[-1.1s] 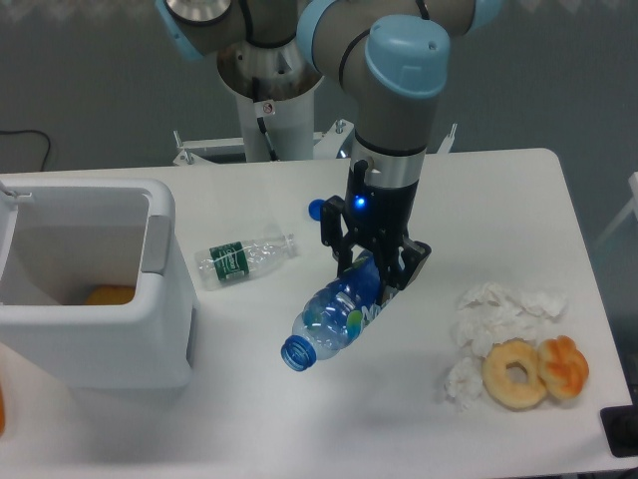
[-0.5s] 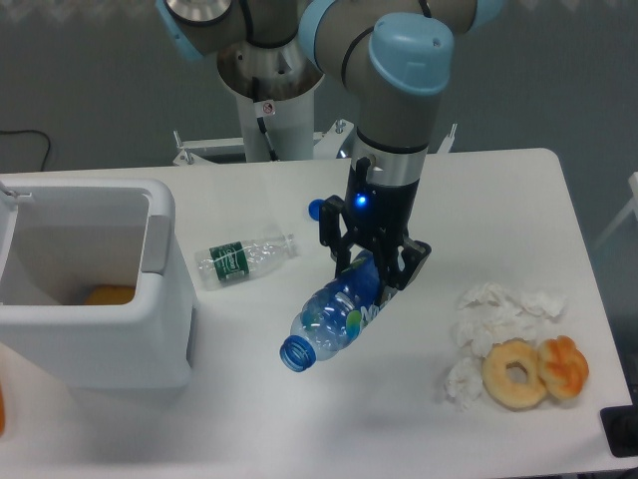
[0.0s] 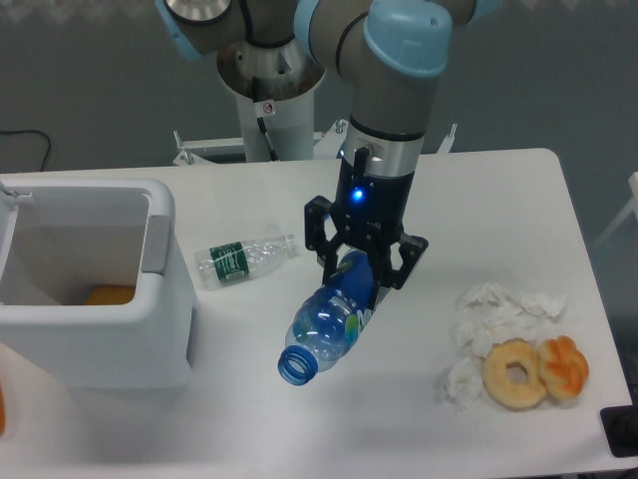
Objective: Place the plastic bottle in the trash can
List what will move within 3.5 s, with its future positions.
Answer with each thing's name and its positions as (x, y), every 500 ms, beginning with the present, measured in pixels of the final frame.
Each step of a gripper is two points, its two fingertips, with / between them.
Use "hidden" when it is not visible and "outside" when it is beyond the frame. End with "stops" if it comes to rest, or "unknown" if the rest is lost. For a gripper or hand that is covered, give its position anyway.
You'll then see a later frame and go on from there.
blue plastic bottle: (332, 316) (271, 287) (184, 260) (84, 236) (57, 241) (51, 255) (71, 262) (95, 263)
gripper: (365, 319)/(322, 298) (319, 302)/(268, 283) (193, 254)/(137, 228) (99, 246)/(45, 214) (78, 257)/(25, 224) (82, 272)/(28, 238) (92, 276)/(24, 234) (97, 276)/(26, 231)

